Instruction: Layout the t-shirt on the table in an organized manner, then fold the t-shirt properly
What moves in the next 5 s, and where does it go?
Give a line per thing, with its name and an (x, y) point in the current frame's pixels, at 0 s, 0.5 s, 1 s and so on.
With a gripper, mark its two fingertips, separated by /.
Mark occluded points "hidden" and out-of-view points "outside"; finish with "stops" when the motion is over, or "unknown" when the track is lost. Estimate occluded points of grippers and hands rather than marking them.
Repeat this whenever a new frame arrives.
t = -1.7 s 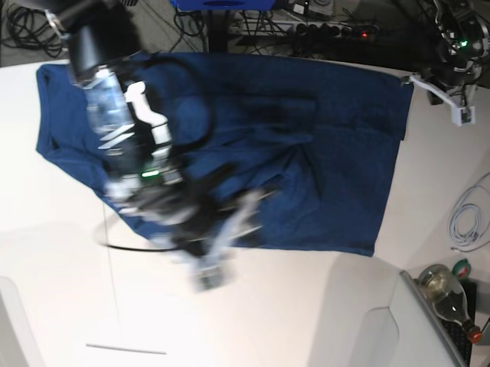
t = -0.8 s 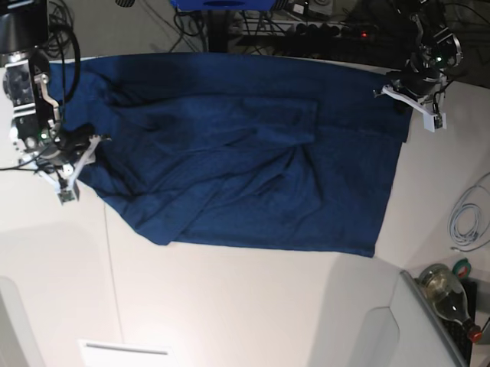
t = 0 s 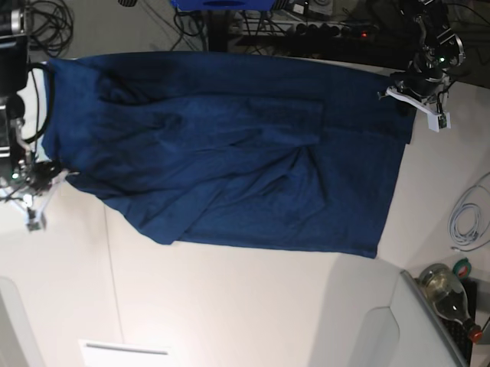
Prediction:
robot's left gripper: (401, 106)/(401, 106) (409, 113)/(409, 113) (407, 108)/(407, 108) (408, 106)/(408, 106) (409, 107)/(408, 107) (409, 107)/(408, 107) (422, 121)/(422, 121) (453, 156)/(453, 156) (432, 184)/(432, 184) (418, 213)/(393, 216) (405, 191)/(380, 194)
robot's right gripper: (49, 194)/(48, 194) (75, 215)/(57, 218) (115, 207)/(101, 210) (105, 207)/(104, 207) (96, 228)/(96, 228) (88, 231)/(74, 233) (81, 232)/(67, 234) (108, 230)/(87, 231) (109, 222)/(88, 222) (102, 221)/(101, 220) (102, 220)/(101, 220)

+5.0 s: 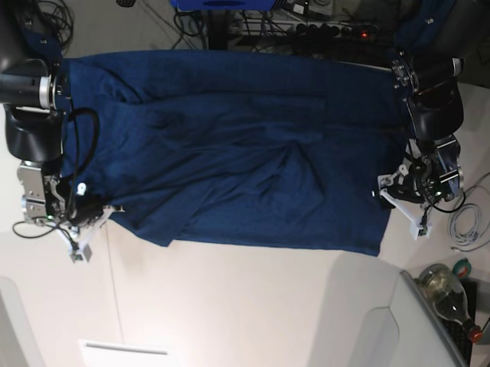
dark blue t-shirt: (236, 146) (235, 146) (233, 144) (231, 142) (231, 141) (232, 142) (233, 143) (233, 149) (232, 158) (232, 152) (231, 141)
robot's left gripper: (405, 191)/(380, 194) (393, 193)/(391, 194) (390, 179)/(388, 179) (401, 159)/(387, 158) (418, 208)/(390, 209) (401, 208)/(375, 211) (388, 215)/(379, 217) (386, 241)/(385, 241) (387, 270)/(386, 270) (386, 244)/(385, 244) (412, 202)/(411, 203)
robot's right gripper: (102, 220)/(101, 220) (102, 220)/(101, 220) (102, 220)/(101, 220) (102, 220)/(101, 220) (102, 220)/(101, 220) (101, 220)/(100, 220) (101, 220)/(101, 220) (98, 224)/(97, 224) (95, 240)/(95, 240) (94, 228)/(93, 228) (95, 202)/(94, 202)

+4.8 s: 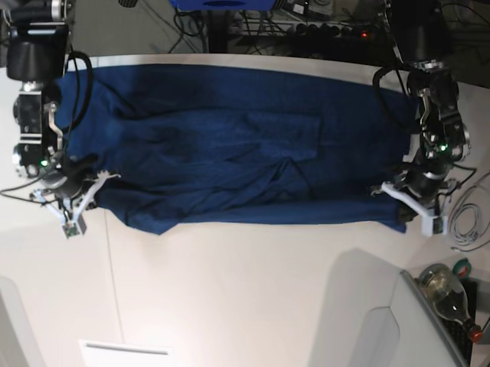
dark blue t-shirt: (232, 144) (230, 138) (229, 131) (228, 127) (227, 126) (226, 125) (226, 125) (226, 125) (226, 125) (226, 125) (232, 125)
robot's left gripper: (402, 218)/(400, 218) (408, 179)/(407, 179) (406, 169)/(405, 169) (409, 164)/(408, 164) (406, 158)/(405, 158) (403, 145)/(402, 145) (395, 143)/(394, 143) (458, 149)/(425, 154) (425, 139)/(397, 143) (416, 143)/(389, 147) (394, 153)/(392, 153)
robot's right gripper: (94, 211)/(93, 211) (96, 182)/(95, 183) (97, 166)/(96, 166) (89, 153)/(88, 153) (90, 146)/(89, 147) (96, 141)/(95, 142) (92, 137)/(79, 140) (81, 133)/(58, 136) (92, 134)/(69, 136) (92, 134)/(68, 136) (89, 137)/(65, 139)

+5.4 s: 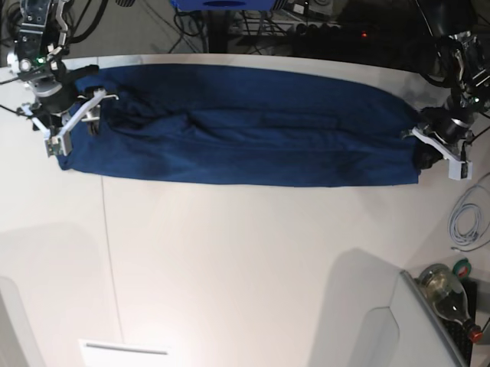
dark blue t-shirt: (237, 126) (218, 125) (199, 125) (196, 125) (194, 125) stops
robot's left gripper: (418, 164)/(416, 164) (356, 160)/(354, 159) (254, 157)/(251, 157) (236, 162)/(234, 161) (230, 155)/(228, 154) (207, 160)/(178, 148) (451, 116)/(451, 116) (478, 75)/(478, 75) (471, 80)/(471, 80) (468, 80)/(468, 80) (454, 90)/(454, 90)
robot's right gripper: (93, 137)/(69, 139) (94, 139)/(69, 141) (92, 139)/(67, 141) (92, 139)/(67, 141) (91, 139)/(67, 141) (93, 138)/(68, 141) (212, 132)/(199, 145) (302, 135)/(284, 162) (286, 140)/(283, 145) (235, 122)/(234, 123) (224, 99)/(221, 101)

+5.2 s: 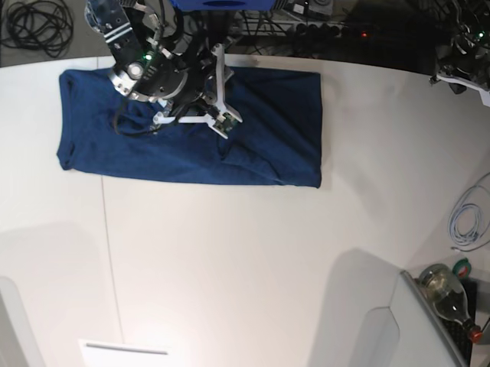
robot's right gripper: (232, 94)/(217, 110) (246, 160)/(228, 175) (243, 150)/(230, 161) (238, 177)/(237, 178) (222, 178)/(221, 179) (209, 150)/(181, 162) (207, 89)/(183, 100) (213, 87)/(190, 97) (211, 89)/(210, 90) (214, 78)/(213, 78) (170, 114)/(132, 122)

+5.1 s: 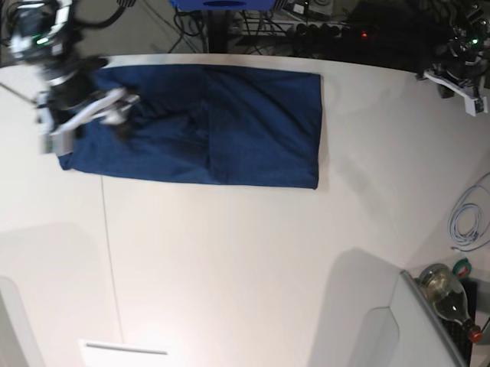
dark blue t-shirt: (191, 125) (191, 125) (191, 125) (194, 125) (191, 126) (191, 135) (205, 138) (217, 138) (222, 138) stops
robot's left gripper: (444, 93)/(444, 93) (380, 140)/(379, 140) (340, 139)/(340, 139) (310, 148)/(310, 148) (294, 147)/(294, 147) (279, 145)/(279, 145) (267, 150)/(267, 150) (265, 148)/(265, 148) (265, 148)/(265, 148) (275, 146)/(274, 146) (380, 124)/(380, 124)
robot's right gripper: (123, 144)/(82, 140) (49, 132)/(28, 120) (90, 127)/(67, 121) (124, 123)/(100, 120) (122, 125)/(105, 123) (120, 147)/(117, 147) (151, 152)/(148, 152) (197, 150)/(194, 151) (226, 146)/(223, 147) (226, 145)/(222, 145) (250, 144)/(234, 146)

